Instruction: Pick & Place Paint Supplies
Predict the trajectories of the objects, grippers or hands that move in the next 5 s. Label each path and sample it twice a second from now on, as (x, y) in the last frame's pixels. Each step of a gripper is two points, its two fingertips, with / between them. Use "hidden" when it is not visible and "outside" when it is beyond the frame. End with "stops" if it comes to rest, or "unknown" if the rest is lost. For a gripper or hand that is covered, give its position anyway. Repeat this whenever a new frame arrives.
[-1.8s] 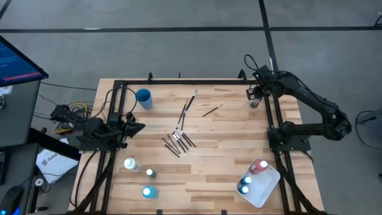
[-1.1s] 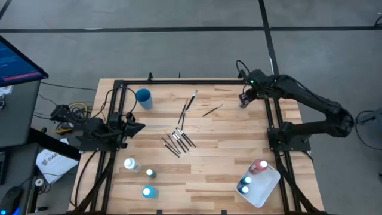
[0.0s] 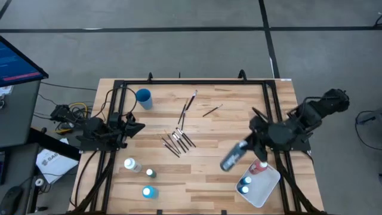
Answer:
black paint bottle: (235, 155) (252, 165) (269, 175) stops
robot's left gripper: (145, 126)/(145, 126) (145, 126)/(145, 126) (145, 126)/(145, 126) (145, 126)/(145, 126) (145, 126)/(145, 126) (145, 126)/(145, 126) (145, 126)/(145, 126) (145, 125)/(145, 126) (142, 123)/(142, 123) (137, 114)/(136, 115) (160, 130)/(160, 141)
robot's right gripper: (241, 149)/(242, 144) (263, 170)/(264, 165) (276, 171)/(279, 168) (275, 171)/(278, 167) (275, 171)/(279, 168) (274, 172)/(280, 166) (270, 170)/(276, 162) (259, 161)/(262, 152) (255, 155)/(257, 147) stops

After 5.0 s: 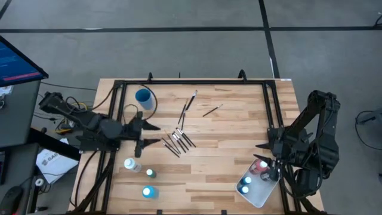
white paint bottle: (133, 165) (133, 165) (133, 165) (133, 165) (133, 165) (134, 164) (144, 151) (161, 145) (178, 147) (195, 149) (204, 152)
robot's left gripper: (160, 130)/(160, 141) (144, 153)/(142, 163) (135, 155)/(134, 164) (132, 158)/(131, 167) (132, 159)/(131, 167) (135, 157)/(135, 162) (145, 146)/(145, 150) (159, 137)/(160, 142) (182, 137)/(182, 142) (202, 143)/(202, 147) (204, 147)/(204, 151)
robot's right gripper: (254, 154)/(256, 147) (253, 154)/(255, 146) (252, 152)/(254, 145) (252, 152)/(254, 144) (252, 152)/(254, 144) (251, 152)/(253, 144) (249, 151)/(252, 143) stops

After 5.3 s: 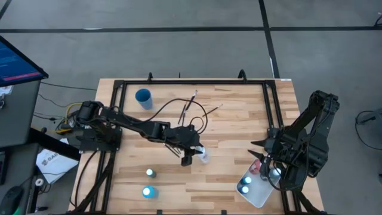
white paint bottle: (202, 154) (201, 154) (201, 154) (201, 153) (201, 153) (201, 153) (202, 153) (204, 153) (202, 154) (187, 160) (185, 172)
flat black paintbrush: hidden hidden (179, 143) (179, 143) (179, 143) (179, 143) (179, 143) (179, 143) (179, 143) (172, 129) (166, 119)
robot's left gripper: (203, 147)/(203, 152) (203, 146)/(203, 153) (197, 145)/(194, 155) (164, 144)/(160, 154) (156, 145)/(153, 153) stops
robot's right gripper: (248, 150)/(251, 143) (248, 151)/(250, 144) (233, 148)/(238, 136) (206, 151)/(208, 139) (197, 157)/(198, 145) (198, 156)/(198, 148) (198, 154)/(199, 149) (201, 155)/(202, 150) (203, 158)/(204, 147) (199, 157)/(200, 146) (182, 168)/(181, 157)

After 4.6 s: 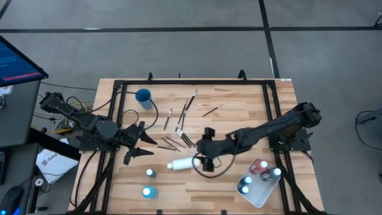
white paint bottle: (184, 164) (185, 174) (187, 183) (189, 184) (190, 182) (185, 182) (183, 179) (184, 175) stops
robot's left gripper: (157, 144)/(154, 153) (157, 144)/(154, 152) (157, 143)/(154, 152) (157, 143)/(154, 152) (157, 144)/(154, 152) (157, 144)/(154, 152) (157, 143)/(154, 152) (157, 143)/(154, 152) (160, 147)/(158, 156) (171, 163)/(170, 169) (176, 168)/(175, 171)
robot's right gripper: (194, 157)/(195, 145) (182, 173)/(180, 161) (178, 191)/(175, 179) (181, 191)/(179, 180) (182, 187)/(181, 179) (176, 189)/(173, 180) (181, 184)/(178, 174) (181, 180)/(178, 171) stops

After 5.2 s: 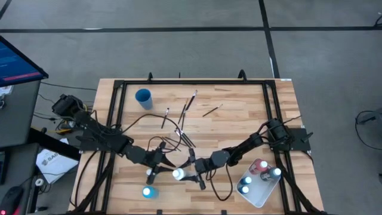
robot's left gripper: (176, 168)/(175, 171) (176, 168)/(176, 171) (176, 168)/(175, 170) (176, 164)/(175, 167) (177, 165)/(176, 168) (178, 164)/(178, 166) (178, 164)/(178, 166) (178, 164)/(178, 166) (175, 158)/(175, 161) (165, 148)/(165, 148) (161, 143)/(161, 143)
robot's right gripper: (179, 178)/(176, 169) (178, 176)/(176, 167) (179, 179)/(176, 169) (179, 178)/(176, 168) (178, 175)/(175, 165) (178, 174)/(175, 164) (179, 176)/(176, 166) (180, 178)/(176, 167) (186, 177)/(182, 166) (180, 171)/(180, 170) (175, 171)/(175, 171)

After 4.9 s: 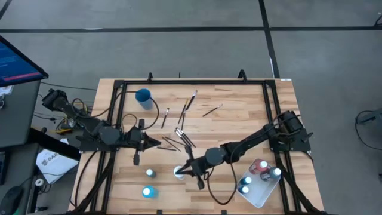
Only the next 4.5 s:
robot's right gripper: (175, 172)/(175, 172) (176, 169)/(176, 169) (177, 169)/(177, 169) (179, 169)/(179, 169) (184, 181)/(181, 169) (182, 178)/(178, 164) (181, 176)/(178, 162) (178, 177)/(176, 165) (178, 174)/(177, 169) (181, 177)/(179, 172)

